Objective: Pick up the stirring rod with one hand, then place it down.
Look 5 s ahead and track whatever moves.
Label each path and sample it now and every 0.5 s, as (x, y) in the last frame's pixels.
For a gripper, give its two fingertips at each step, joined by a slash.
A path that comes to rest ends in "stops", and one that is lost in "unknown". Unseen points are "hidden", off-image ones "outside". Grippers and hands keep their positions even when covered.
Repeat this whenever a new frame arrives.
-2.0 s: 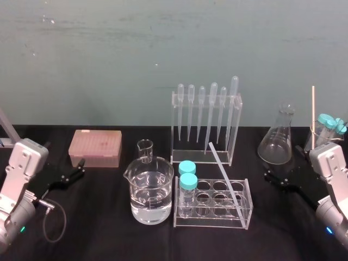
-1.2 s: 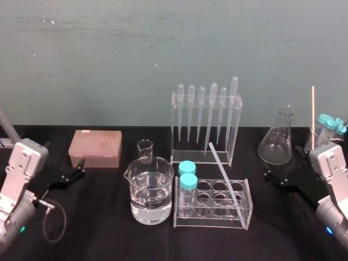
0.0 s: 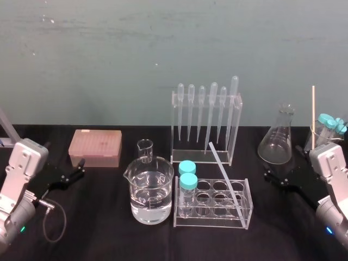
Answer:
translucent white stirring rod: (227, 185) (227, 185) (227, 185) (227, 185) (227, 185) (227, 185) (228, 184) (229, 183) (228, 142) (239, 121) (241, 139)
robot's right gripper: (264, 163)/(294, 148) (268, 121)/(303, 103) (214, 140)/(237, 124) (200, 166)/(219, 153) (201, 165)/(220, 153) (203, 163)/(217, 154) (210, 160)/(214, 158) (211, 160)/(213, 158) (213, 123)/(214, 121) (229, 96)/(231, 94) (231, 115)/(233, 114)

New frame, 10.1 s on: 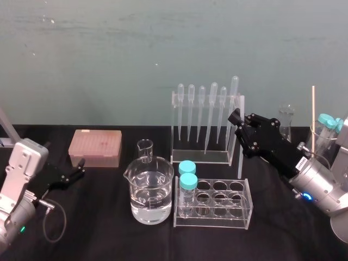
translucent white stirring rod: (241, 137) (241, 141) (237, 158) (232, 172) (228, 180) (227, 183) (226, 187) stops
robot's right gripper: (231, 113)/(233, 111) (229, 118)/(231, 116) (224, 135)/(226, 133) (216, 151)/(218, 148) (213, 160)/(214, 158) (213, 159)/(215, 157) (208, 162)/(216, 152) (204, 168)/(219, 147) (214, 136)/(235, 112) (255, 144)/(281, 131) (254, 163)/(279, 153)

